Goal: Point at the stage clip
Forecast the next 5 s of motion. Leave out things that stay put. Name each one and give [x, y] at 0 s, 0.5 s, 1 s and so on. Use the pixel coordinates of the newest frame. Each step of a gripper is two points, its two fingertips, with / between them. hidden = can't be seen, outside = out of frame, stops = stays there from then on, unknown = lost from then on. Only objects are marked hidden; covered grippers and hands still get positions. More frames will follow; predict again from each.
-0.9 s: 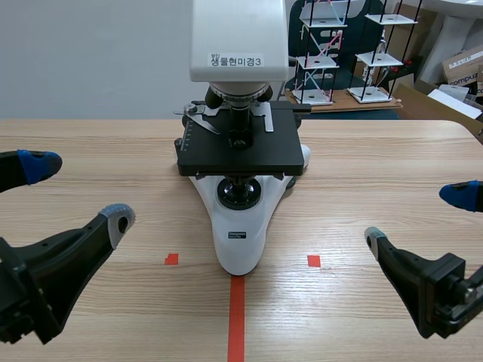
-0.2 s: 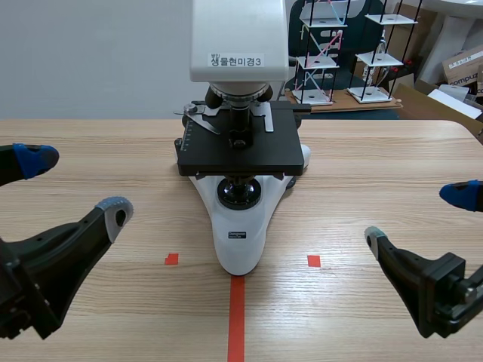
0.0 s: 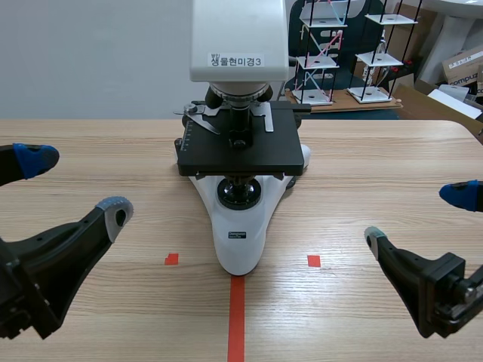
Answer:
left gripper: [57, 156]/[125, 203] [57, 156]/[125, 203] [57, 156]/[125, 203] [56, 155]/[125, 201] [56, 155]/[125, 201] [56, 155]/[125, 201] [56, 155]/[125, 201] [73, 159]/[95, 173] [89, 117]/[94, 121] [129, 108]/[132, 113] [157, 112]/[160, 116]

